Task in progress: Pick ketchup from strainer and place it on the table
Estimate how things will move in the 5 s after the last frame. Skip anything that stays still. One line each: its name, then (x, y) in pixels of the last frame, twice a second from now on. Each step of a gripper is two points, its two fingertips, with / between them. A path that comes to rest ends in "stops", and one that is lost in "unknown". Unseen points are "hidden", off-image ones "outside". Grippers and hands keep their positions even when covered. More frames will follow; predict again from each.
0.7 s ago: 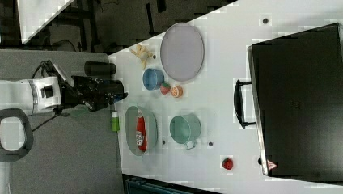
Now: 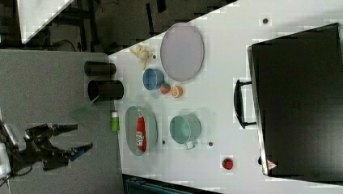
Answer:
red ketchup bottle: (141, 132) (141, 132) (141, 132) (141, 132) (141, 132) (142, 133) (133, 132) (119, 130) (126, 118) (155, 100) (187, 102)
black robot gripper: (93, 145)/(78, 126) (109, 141)/(99, 132) (116, 137)/(110, 134) (127, 134)/(123, 134) (143, 134)/(139, 134) (145, 136)/(142, 135) (137, 136)/(133, 135) (125, 135)/(120, 134) (132, 124)/(127, 123) (162, 107)/(155, 106) (195, 110)/(189, 108)

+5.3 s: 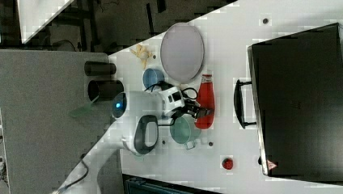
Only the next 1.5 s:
red ketchup bottle: (205, 103) (209, 108) stops
black robot gripper: (213, 111)/(208, 110) (215, 114)/(207, 111) (196, 114)/(184, 107) (171, 111)/(155, 101)

